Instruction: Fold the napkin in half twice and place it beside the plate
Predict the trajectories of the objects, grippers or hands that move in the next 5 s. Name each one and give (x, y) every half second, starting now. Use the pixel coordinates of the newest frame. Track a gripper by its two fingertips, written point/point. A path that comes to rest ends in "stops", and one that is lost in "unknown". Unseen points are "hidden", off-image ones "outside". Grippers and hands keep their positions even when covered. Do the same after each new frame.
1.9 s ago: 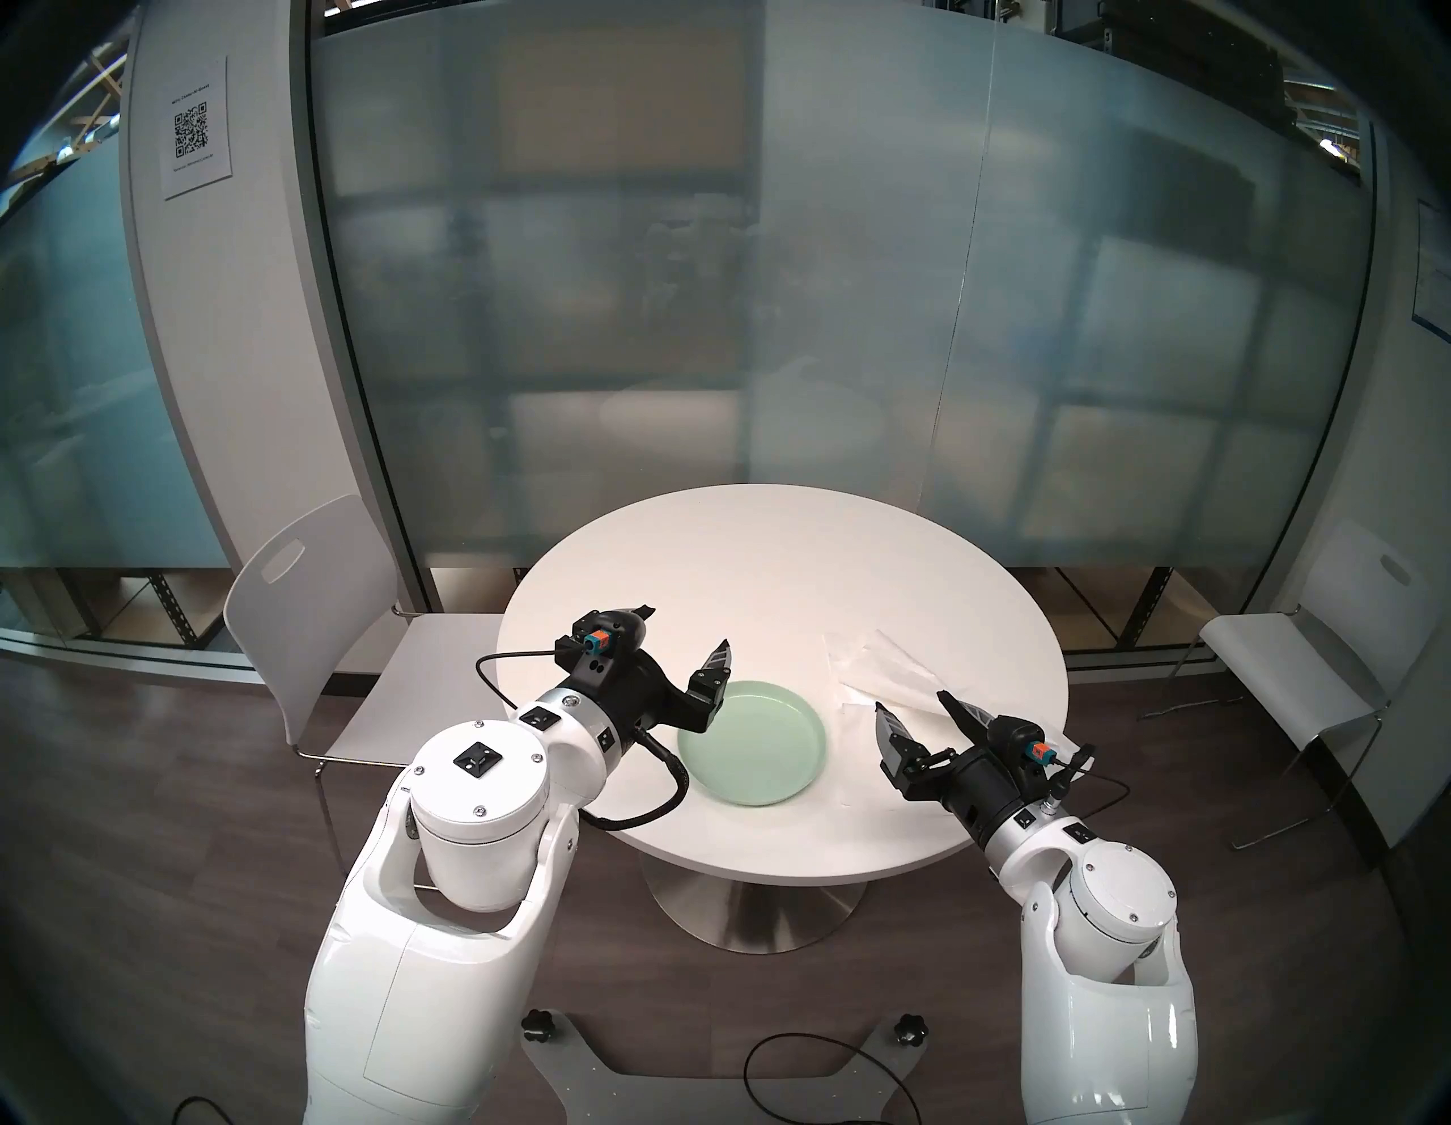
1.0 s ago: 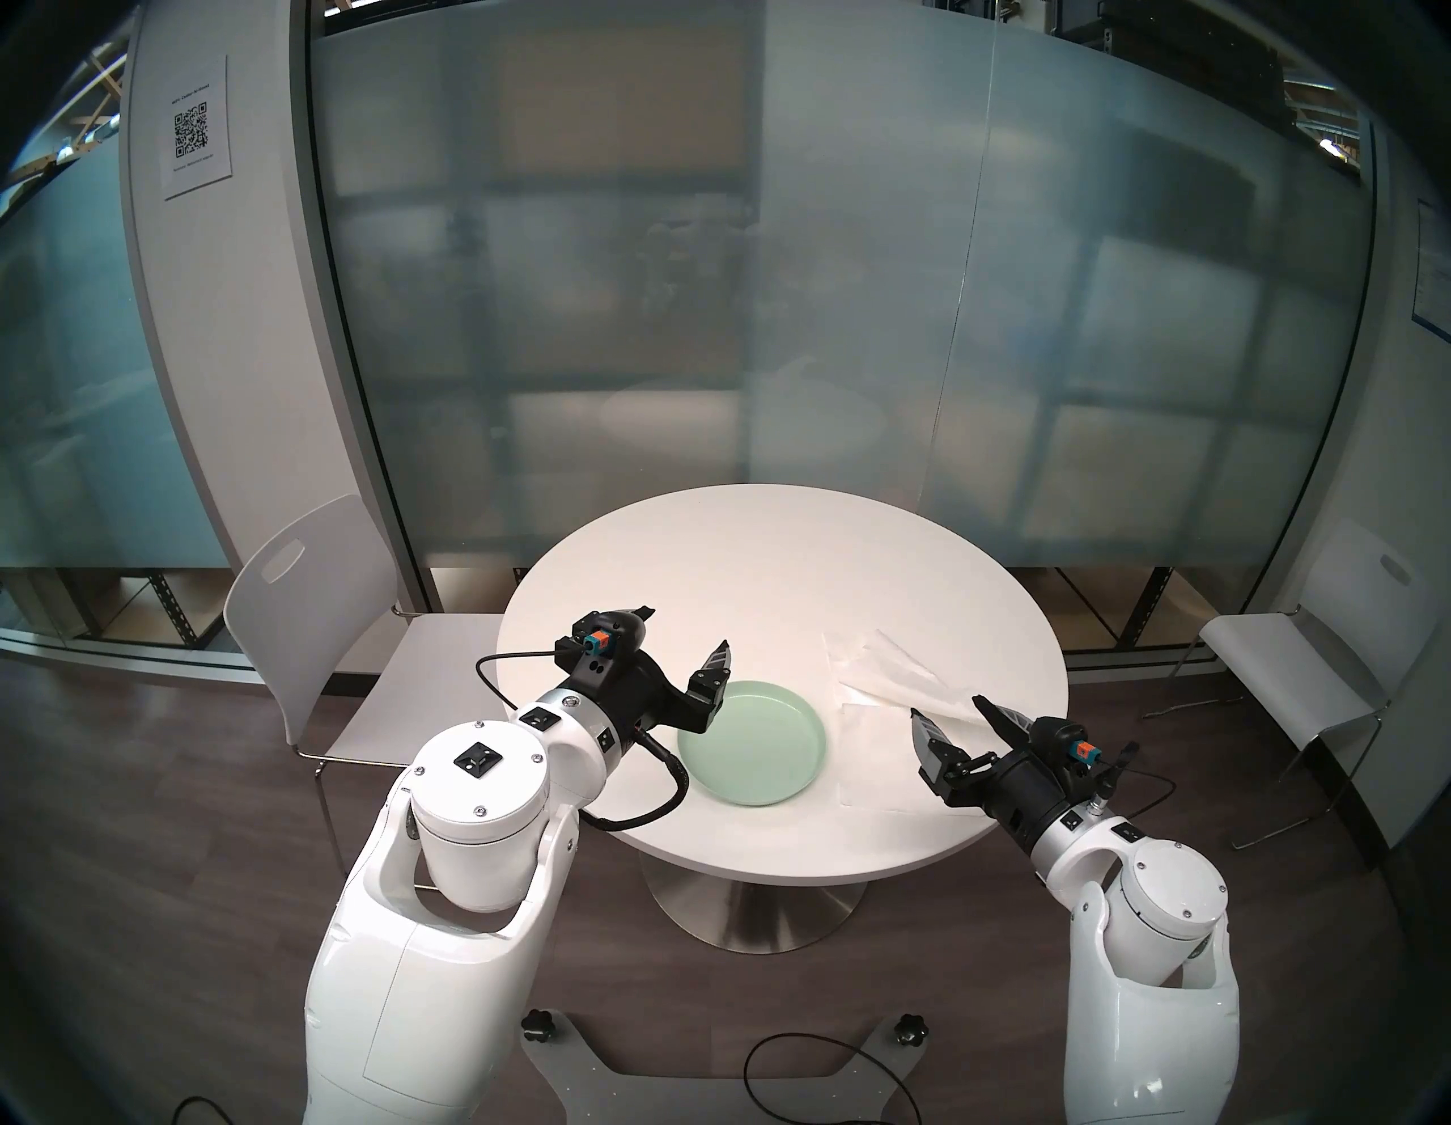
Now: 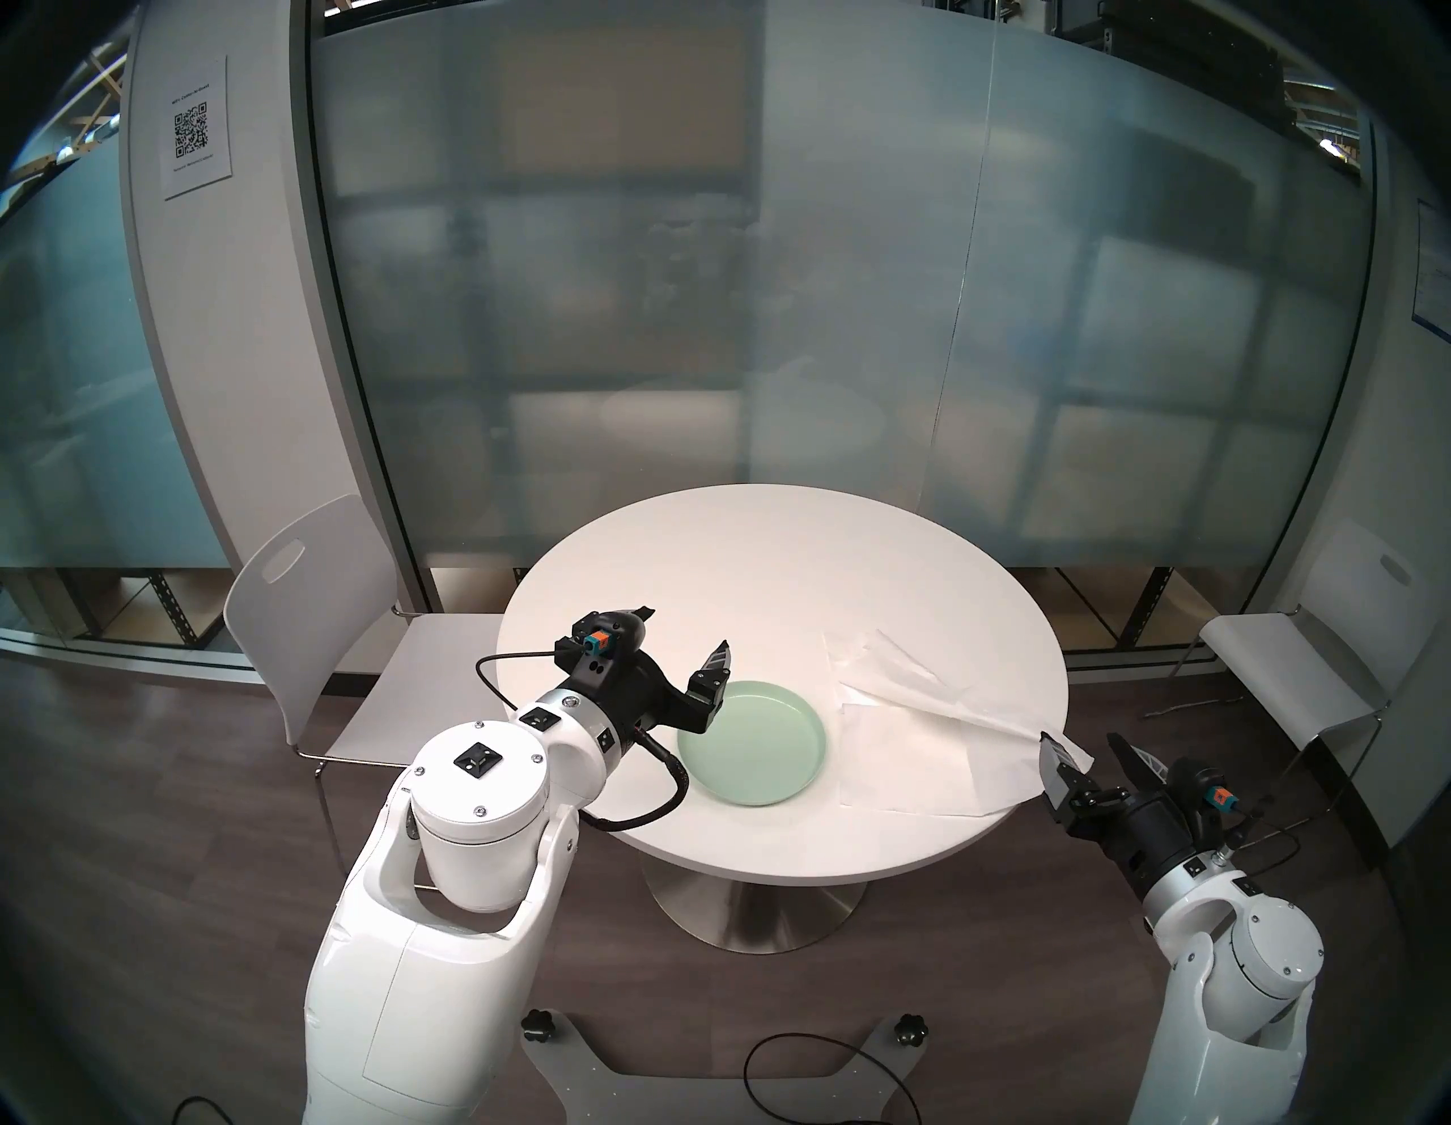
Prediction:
white paper napkin: (936, 735) (936, 735) (936, 735) (936, 735) (936, 735) (936, 735) (934, 735) (918, 731) (907, 724) (904, 718) (900, 712)
robot's right gripper: (1104, 739)/(1040, 735) (1127, 783)/(1064, 771) (1115, 800)/(1064, 776) (1098, 793)/(1049, 768) (1081, 778)/(1034, 754) (1068, 770)/(1021, 748) (1047, 749)/(1029, 741) (1021, 741)/(1007, 737) (975, 743)/(960, 743) (972, 718)/(957, 718) (990, 687)/(988, 687)

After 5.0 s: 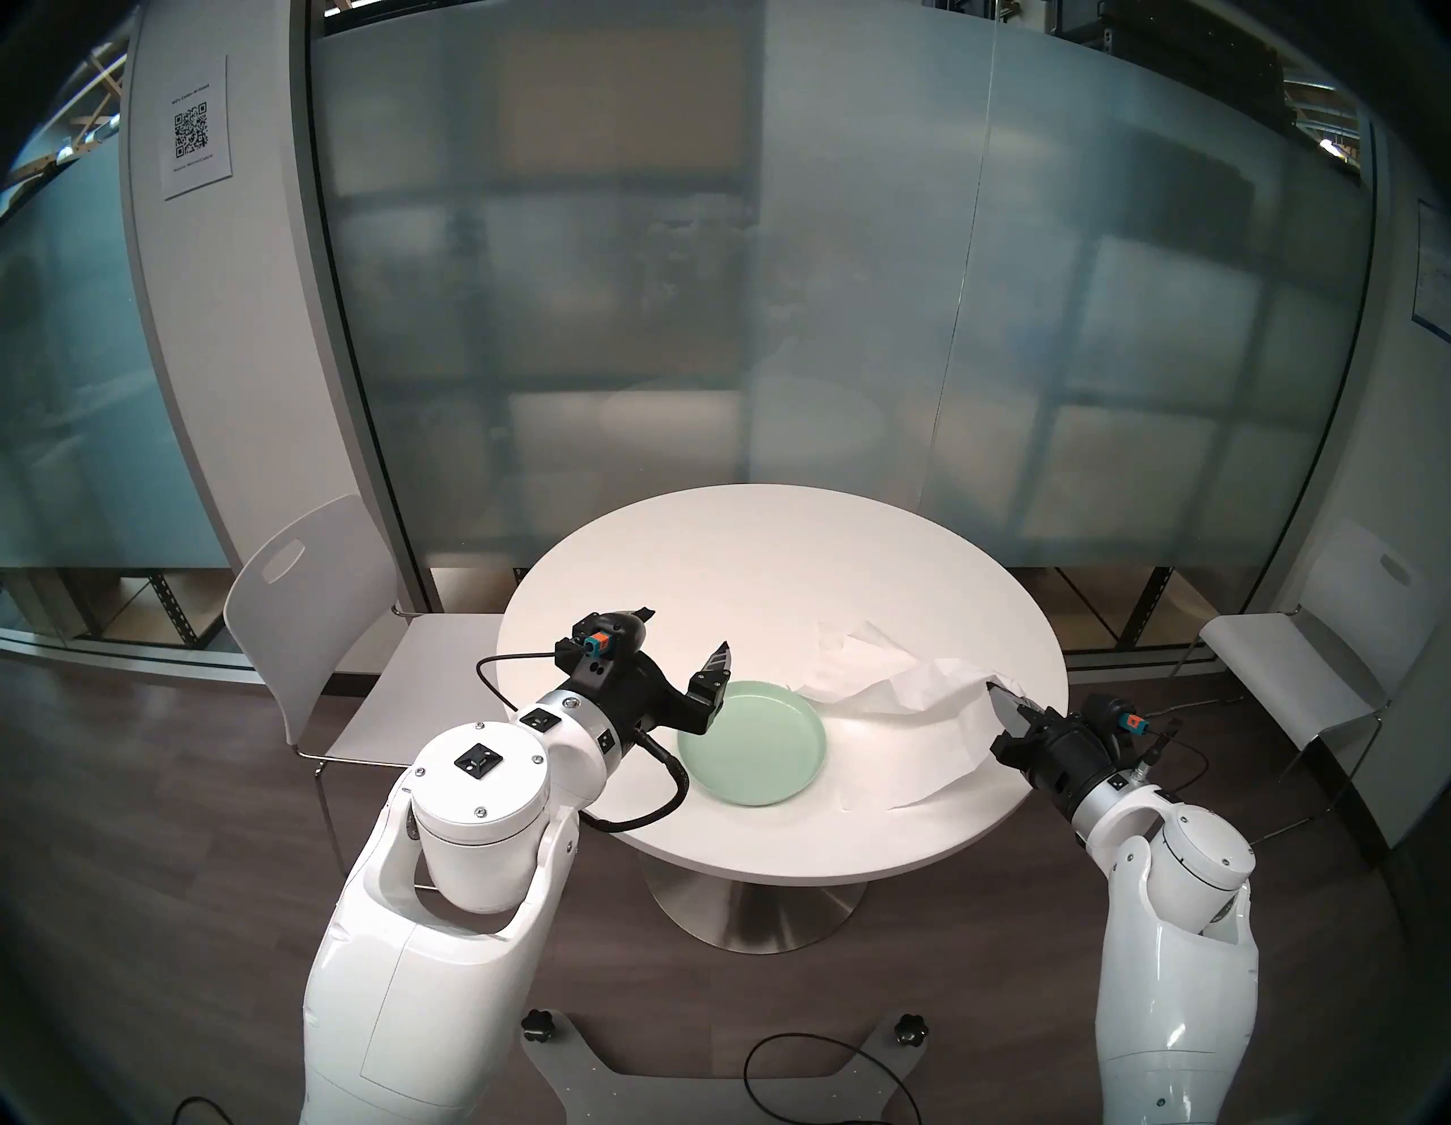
white paper napkin: (900, 712) (890, 677) (859, 645) (815, 620) (811, 607) (818, 606) (823, 607) stops
robot's left gripper: (653, 612)/(724, 641) (653, 612)/(724, 642) (653, 613)/(724, 642) (653, 613)/(724, 642) (653, 613)/(724, 642) (669, 616)/(736, 649) (692, 613)/(752, 644) (730, 631)/(783, 658) (744, 653)/(796, 681) (723, 638)/(772, 660) (751, 647)/(753, 648)
robot's right gripper: (990, 687)/(988, 687) (981, 614)/(979, 614) (900, 544)/(898, 544) (887, 495)/(885, 495) (878, 487)/(877, 486) (886, 482)/(885, 482) stops

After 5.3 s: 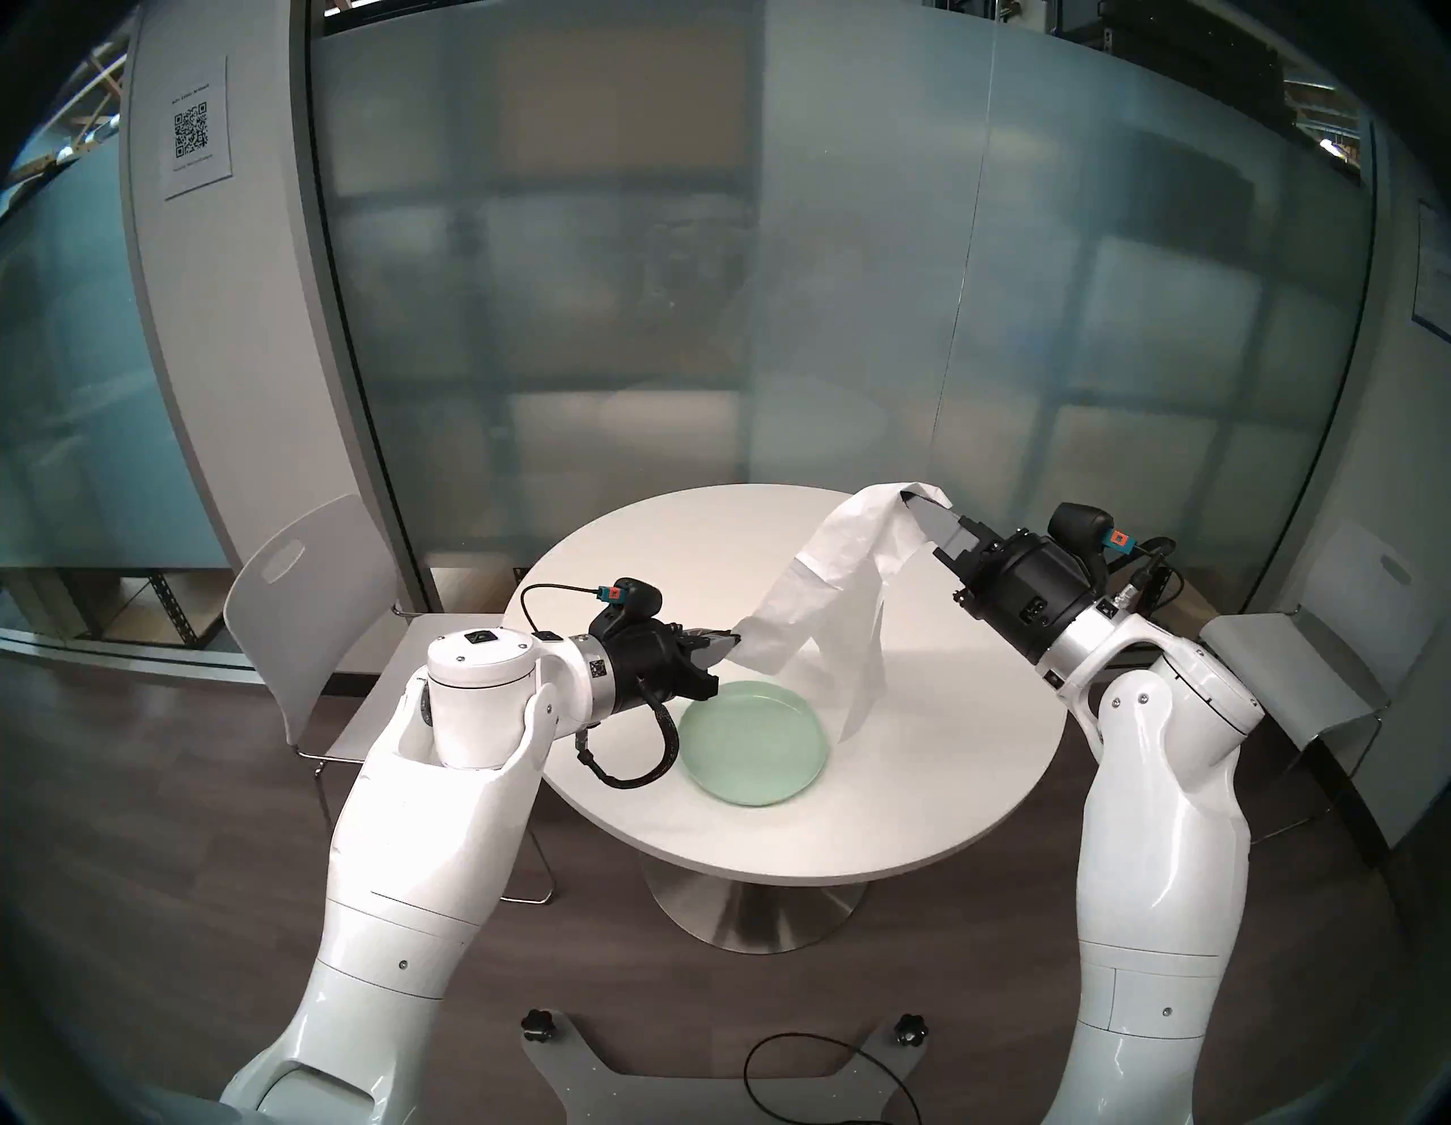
white paper napkin: (834, 601) (840, 614) (835, 613) (828, 613) (824, 599) (822, 607) (813, 638) (804, 670) (797, 686) (793, 696) (792, 708)
robot's left gripper: (735, 635)/(737, 636) (693, 577)/(695, 578) (693, 526)/(695, 527) (692, 498)/(694, 499) (686, 463)/(689, 464) (672, 474)/(674, 475) (672, 479)/(674, 480) (681, 531)/(683, 532) (692, 548)/(694, 549) (703, 561)/(705, 562) (698, 599)/(699, 600)
robot's right gripper: (908, 497)/(907, 497) (937, 532)/(936, 532) (937, 542)/(935, 542) (941, 540)/(939, 539) (949, 528)/(947, 528) (961, 541)/(959, 541) (951, 547)/(950, 547) (930, 585)/(929, 585) (920, 606)/(919, 606) (914, 626)/(913, 626) (908, 636)/(907, 636)

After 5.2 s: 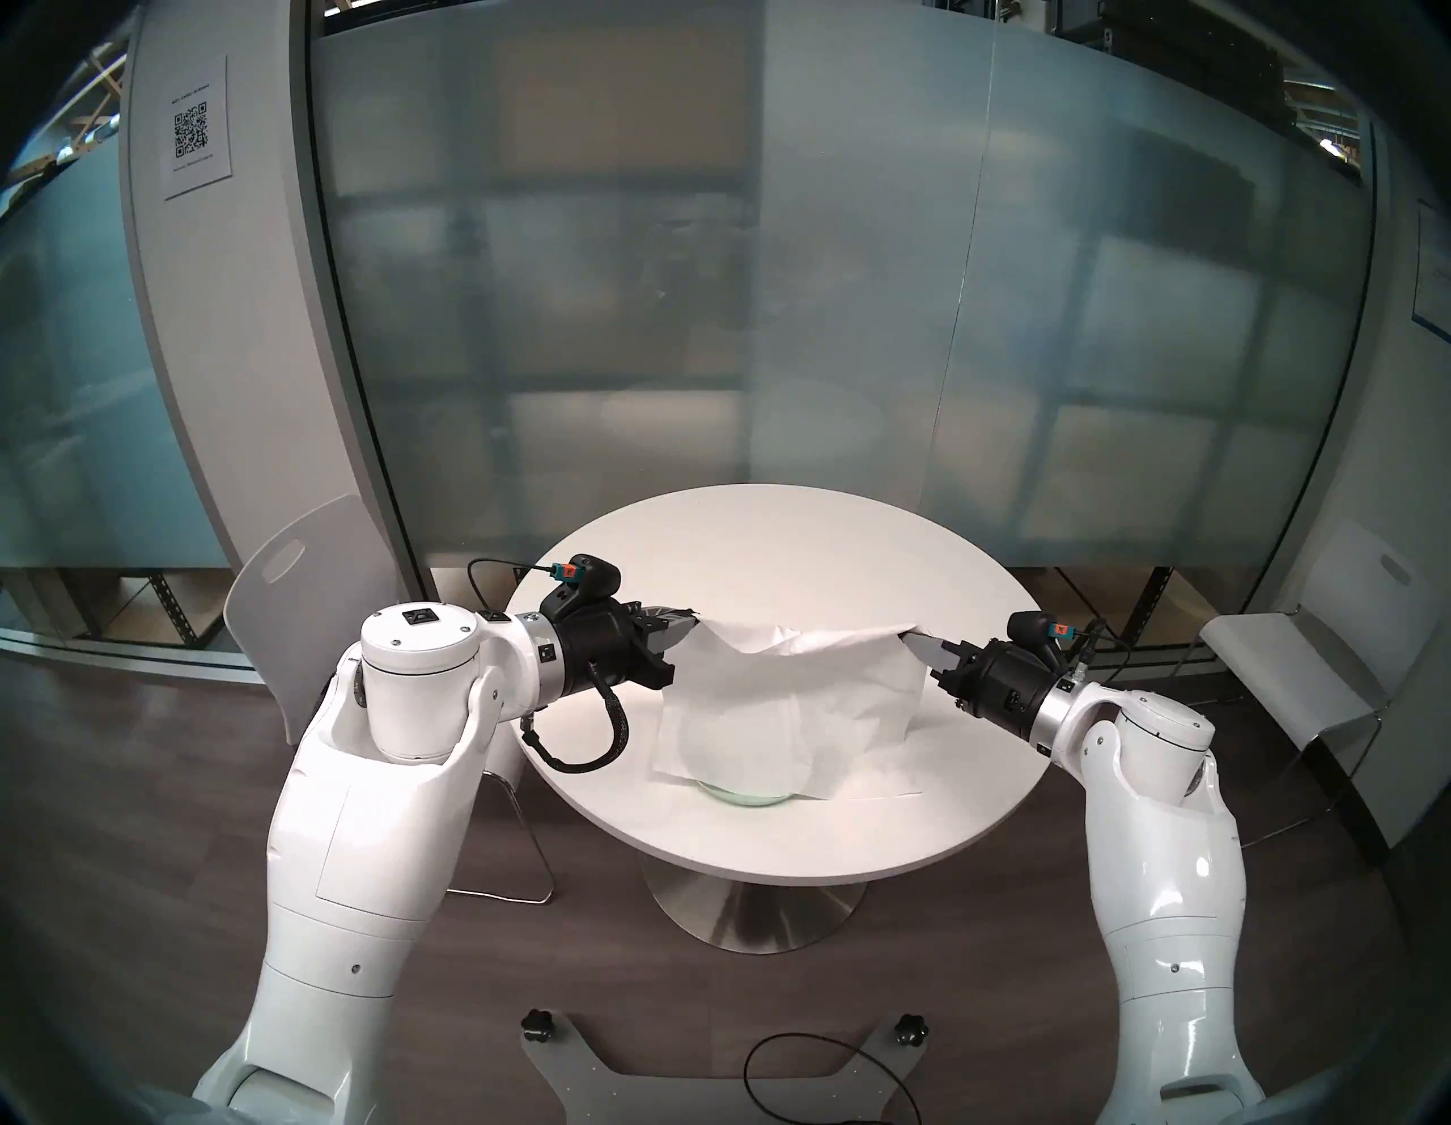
white paper napkin: (791, 712) (789, 717) (791, 726) (791, 736) (793, 742) stops
robot's left gripper: (695, 614)/(697, 615) (691, 631)/(693, 632) (693, 662)/(694, 664) (689, 688)/(691, 690) (683, 703)/(685, 704) (686, 715)/(688, 716) stops
robot's right gripper: (902, 635)/(901, 635) (890, 636)/(889, 636) (888, 651)/(887, 652) (888, 683)/(887, 683) (892, 707)/(891, 708) (887, 720)/(886, 720) (894, 734)/(885, 739) (915, 747)/(884, 763) (940, 745)/(903, 763) (982, 720)/(942, 734) (963, 735)/(928, 746)

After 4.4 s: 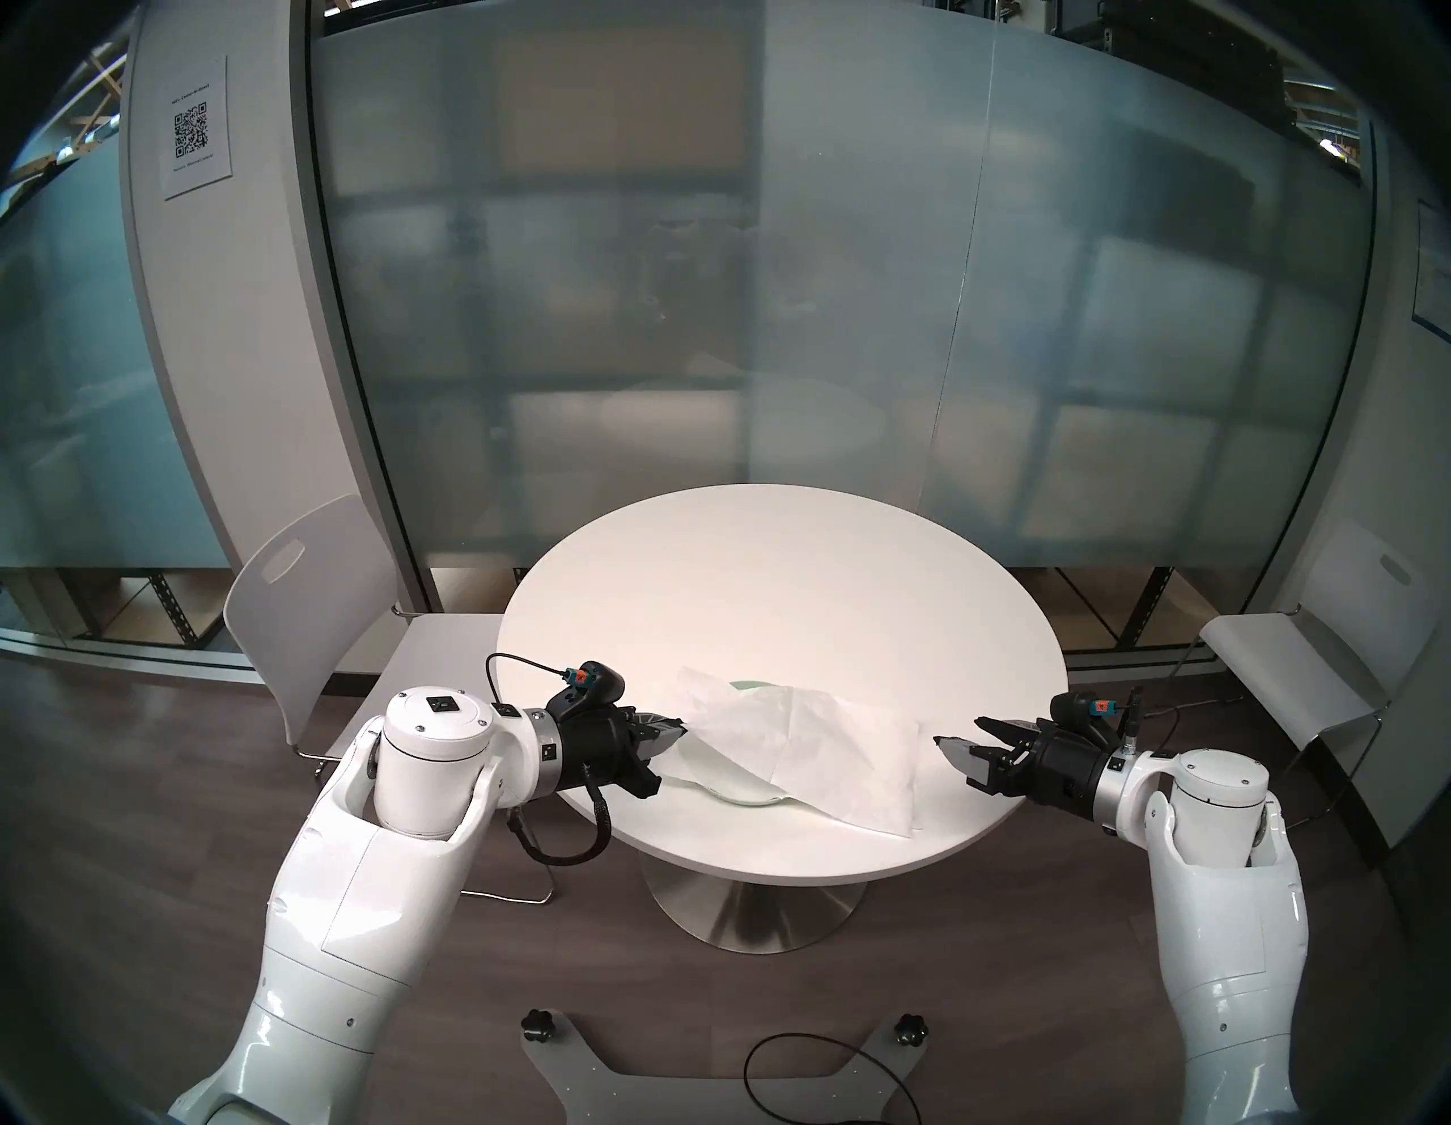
robot's right gripper: (974, 724)/(935, 738) (970, 732)/(932, 745) (953, 730)/(919, 743) (937, 719)/(899, 733) (918, 720)/(882, 737) (905, 729)/(894, 735) (900, 716)/(898, 717) (902, 698)/(900, 698) (885, 683)/(883, 684) (842, 667)/(841, 667) (875, 655)/(874, 655)

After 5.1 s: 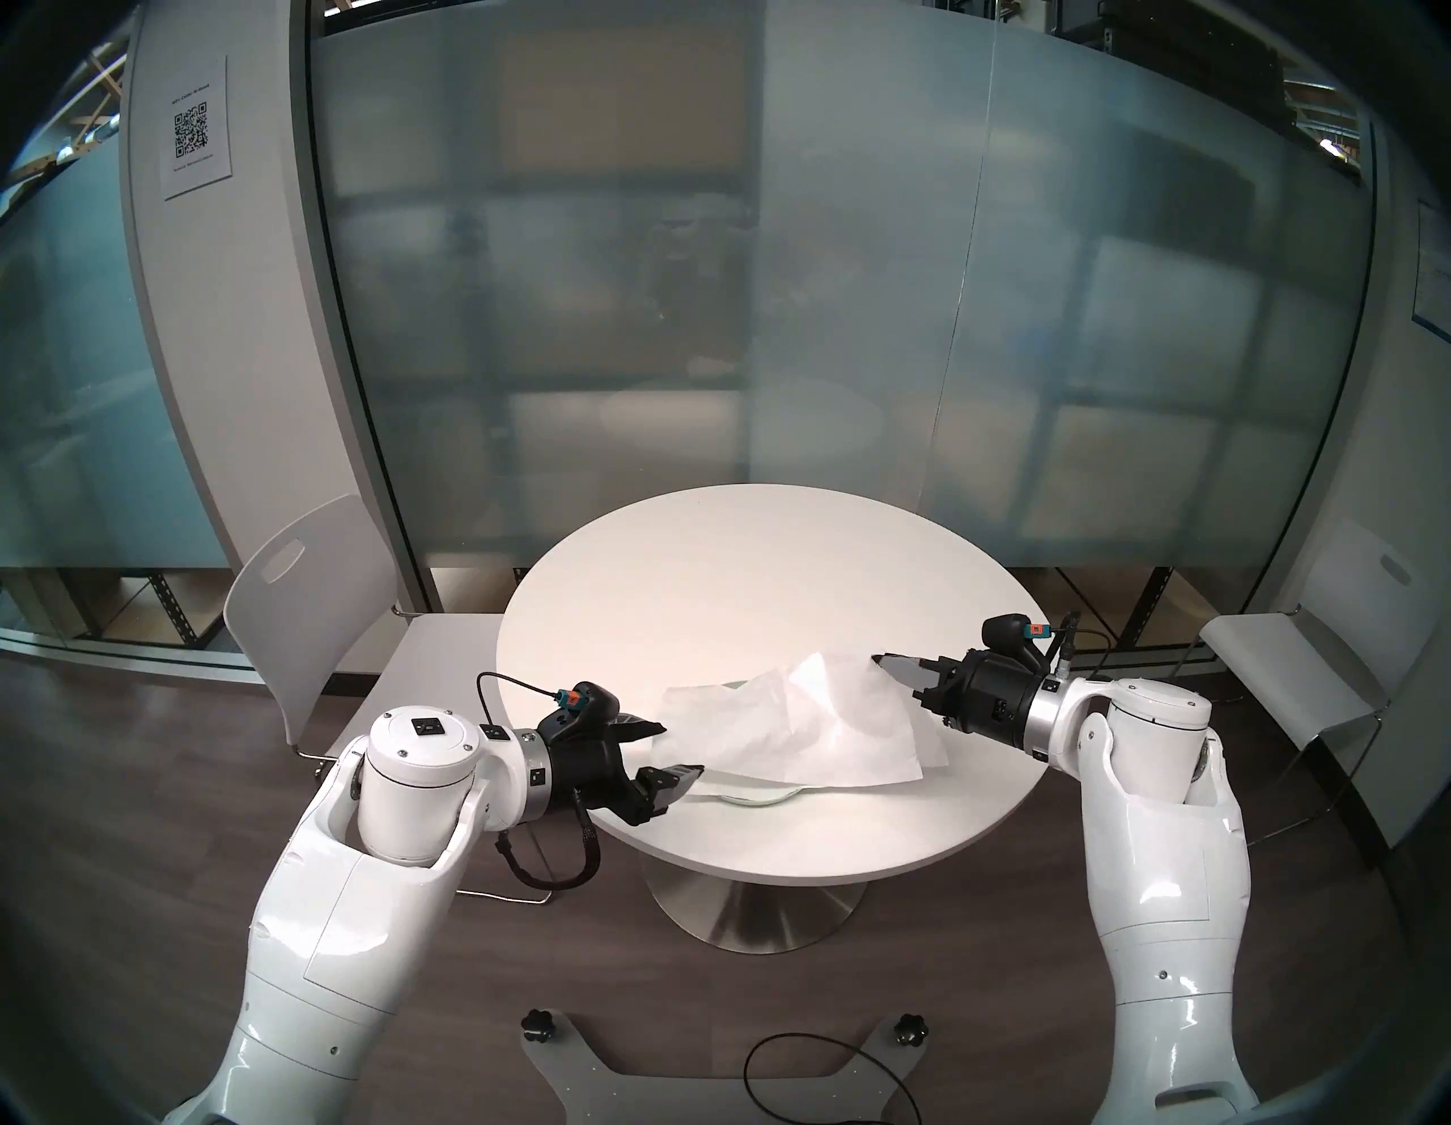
white paper napkin: (805, 728) (814, 730) (854, 738) (885, 748) (906, 757) (948, 760) (938, 750) (924, 743) (898, 739) (875, 735) (862, 737)
robot's left gripper: (678, 743)/(682, 748) (652, 717)/(697, 759) (645, 697)/(691, 736) (662, 701)/(708, 741) (654, 701)/(700, 739) (653, 704)/(699, 741) (657, 704)/(704, 741) (650, 714)/(699, 749) (646, 716)/(695, 750) (637, 722)/(687, 756) (633, 725)/(684, 759)
robot's right gripper: (878, 658)/(877, 658) (890, 660)/(888, 660) (953, 675)/(951, 674) (1004, 702)/(1003, 701) (1029, 719)/(1027, 719) (1063, 715)/(1061, 714) (1030, 698)/(1029, 698) (961, 663)/(959, 663) (898, 668)/(896, 668) (865, 656)/(864, 655) (841, 669)/(840, 668)

